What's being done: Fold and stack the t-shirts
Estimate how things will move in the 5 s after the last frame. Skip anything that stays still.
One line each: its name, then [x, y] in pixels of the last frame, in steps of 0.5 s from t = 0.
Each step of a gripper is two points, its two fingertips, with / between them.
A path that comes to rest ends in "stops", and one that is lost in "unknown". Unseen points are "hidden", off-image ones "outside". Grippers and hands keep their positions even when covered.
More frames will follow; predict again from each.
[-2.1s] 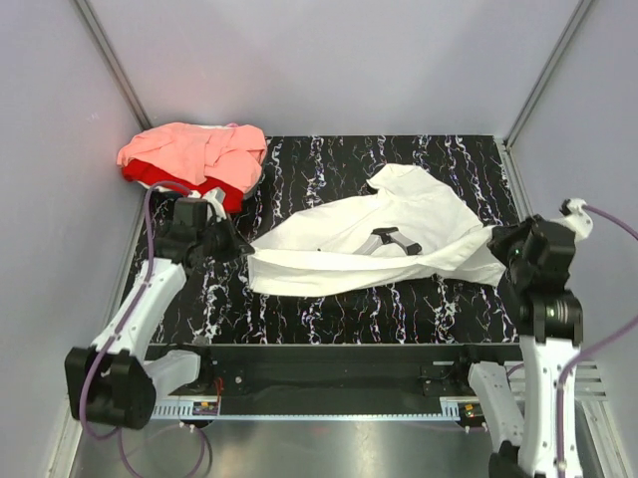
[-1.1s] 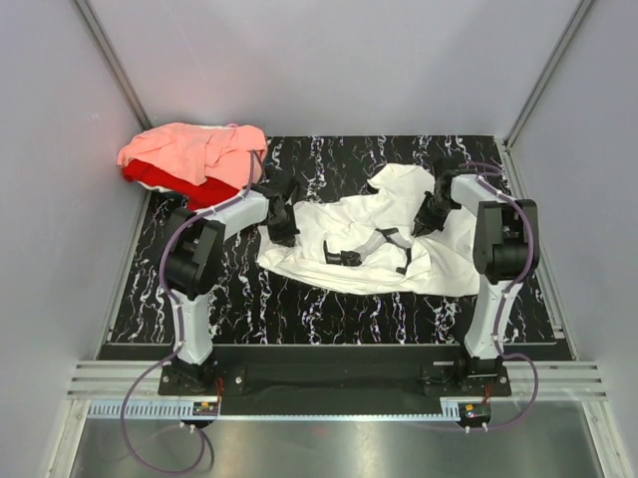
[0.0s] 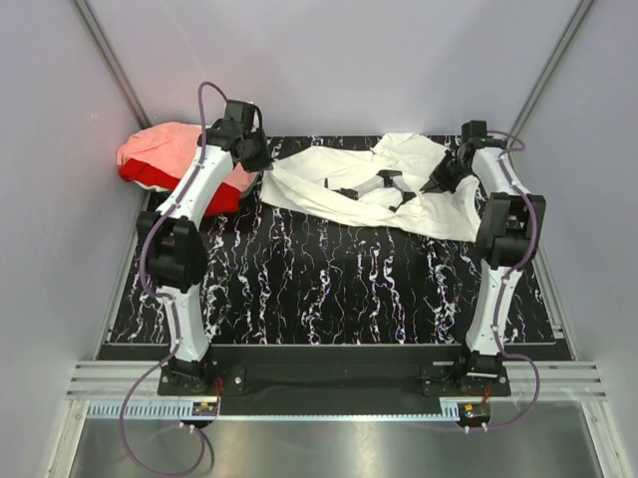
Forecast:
white t-shirt with black print: [377, 187] [373, 189] [366, 214] [361, 223] [363, 220] [364, 213] [365, 209] stops
robot's left gripper: [271, 167]/[271, 167] [263, 232]/[263, 232] [247, 263]/[247, 263] [233, 278]/[233, 278] [239, 272]/[239, 272] [241, 251]/[241, 251] [242, 238]/[242, 238] [243, 228]/[243, 228] [216, 240]/[243, 230] [229, 271]/[255, 256] [244, 255]/[250, 252]
robot's right gripper: [423, 191]/[423, 191] [435, 224]/[435, 224] [451, 265]/[451, 265] [469, 280]/[469, 280] [462, 269]/[462, 269] [461, 234]/[461, 234] [458, 208]/[458, 208] [447, 184]/[455, 190] [452, 207]/[476, 226] [447, 247]/[463, 268] [451, 253]/[458, 265]

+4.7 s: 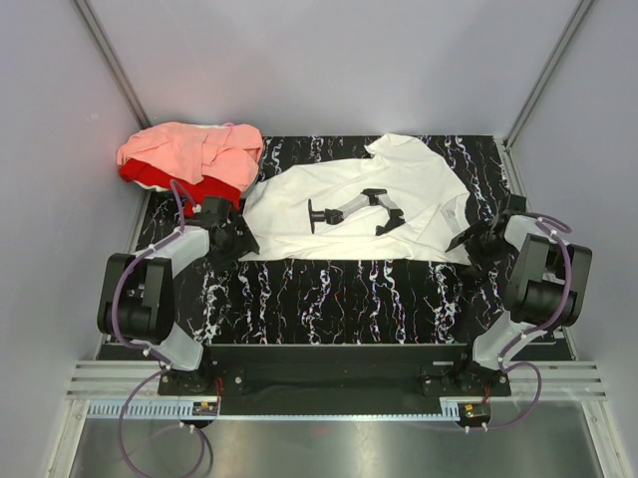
white t-shirt with black print: [365, 207] [367, 207] [371, 227] [372, 229] [373, 229] [373, 229] [373, 229] [373, 229] [373, 229] [372, 234] [370, 242]
robot's left gripper: [232, 267]/[257, 252] [245, 249]/[245, 249] [239, 270]/[242, 268] [235, 289]/[257, 277] [245, 283]/[264, 272] [254, 277]/[272, 267] [255, 276]/[271, 267] [255, 276]/[271, 267] [255, 276]/[270, 268] [255, 276]/[271, 267] [252, 210]/[271, 203]
robot's right gripper: [448, 251]/[462, 271] [466, 257]/[466, 257] [482, 272]/[486, 278] [476, 253]/[493, 278] [423, 234]/[439, 249] [416, 149]/[434, 164] [409, 147]/[422, 163] [406, 145]/[414, 157] [403, 158]/[403, 158] [451, 162]/[451, 162] [496, 213]/[496, 213]

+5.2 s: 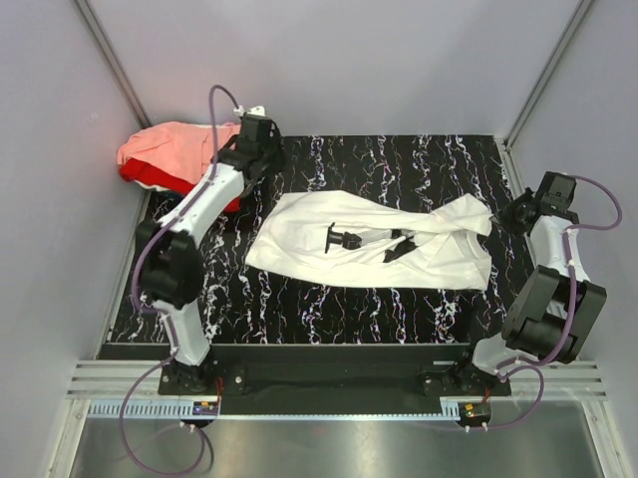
white t-shirt with black print: [370, 243] [370, 243] [370, 243] [370, 243] [370, 243] [370, 243] [370, 243] [373, 220] [372, 229] [371, 237] [371, 237]
robot's left gripper: [269, 169]/[285, 165] [277, 199]/[298, 197] [282, 193]/[304, 191] [293, 192]/[293, 192] [281, 195]/[296, 192] [279, 197]/[292, 194] [287, 198]/[287, 198] [266, 162]/[266, 162] [232, 246]/[253, 237] [264, 173]/[282, 167] [264, 207]/[280, 202]
robot's right gripper: [493, 219]/[493, 219] [486, 221]/[486, 221] [484, 220]/[484, 220] [482, 220]/[482, 220] [478, 220]/[478, 220] [478, 220]/[478, 220] [475, 217]/[475, 217] [478, 167]/[478, 167] [481, 233]/[481, 233] [477, 232]/[477, 232] [474, 233]/[474, 233]

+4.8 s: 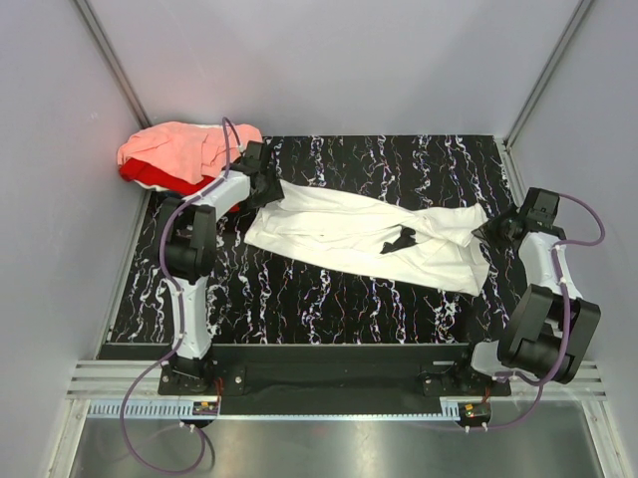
white t-shirt with black print: [371, 237] [371, 237] [371, 237] [371, 232] [370, 211] [368, 211] [368, 216] [367, 224] [367, 230] stops
robot's left gripper: [263, 204]/[279, 199] [266, 206]/[281, 201] [274, 204]/[285, 201] [283, 198]/[283, 198] [273, 123]/[273, 123] [278, 127]/[278, 127] [275, 139]/[275, 139] [264, 151]/[264, 151] [261, 167]/[261, 167] [256, 177]/[276, 172] [277, 169]/[301, 168]
robot's right gripper: [475, 233]/[475, 233] [474, 233]/[474, 233] [474, 233]/[474, 233] [472, 234]/[472, 234] [490, 171]/[490, 171] [477, 163]/[477, 163] [471, 164]/[471, 164] [467, 188]/[467, 188] [475, 201]/[475, 201] [475, 220]/[486, 239] [444, 232]/[458, 252]

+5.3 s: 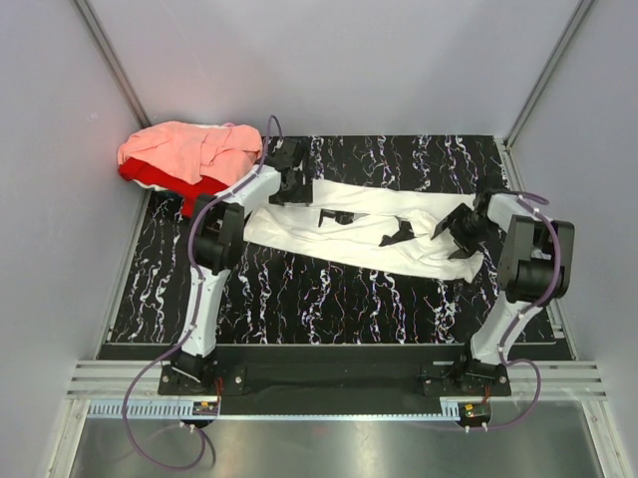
white t-shirt with black print: [364, 229] [360, 240] [356, 251] [354, 257] stops
robot's left gripper: [283, 205]/[306, 204] [305, 276]/[328, 275] [350, 335]/[375, 337] [291, 296]/[320, 296] [316, 222]/[340, 220] [356, 185]/[376, 185] [366, 194]/[379, 193] [363, 202]/[375, 203] [366, 205]/[366, 205] [354, 199]/[354, 199] [350, 195]/[350, 195]
robot's right gripper: [434, 240]/[450, 257] [427, 175]/[441, 189] [345, 154]/[362, 168] [397, 121]/[417, 137] [386, 255]/[406, 265] [400, 288]/[420, 296] [402, 298]/[421, 307] [401, 297]/[420, 306] [399, 299]/[415, 306] [379, 317]/[390, 320] [376, 314]/[376, 314]

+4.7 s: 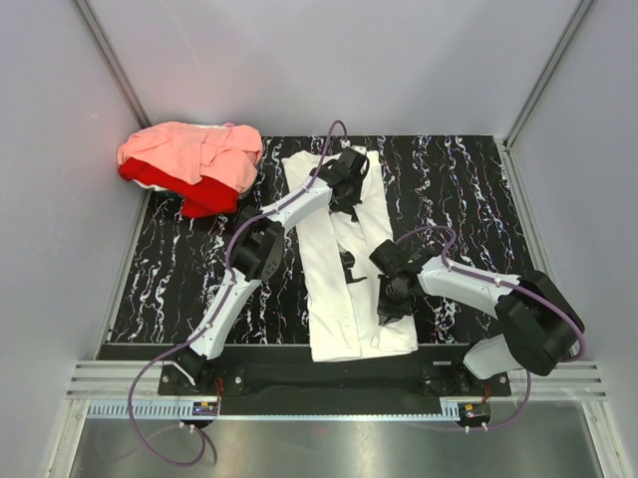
white t-shirt with black print: [351, 257] [348, 257] [345, 257] [345, 257] [346, 254] [344, 241] [342, 236] stops
robot's left gripper: [353, 201]/[353, 201] [345, 184]/[345, 184] [316, 197]/[340, 197] [303, 193]/[329, 192] [323, 184]/[343, 179] [317, 158]/[336, 147] [307, 164]/[334, 158] [291, 299]/[320, 295] [289, 326]/[313, 322] [305, 324]/[316, 321] [313, 331]/[313, 331]
robot's right gripper: [381, 322]/[382, 322] [371, 317]/[371, 317] [358, 326]/[389, 325] [376, 279]/[405, 286] [375, 270]/[401, 277] [375, 259]/[402, 265] [391, 301]/[410, 309] [393, 319]/[397, 321] stops

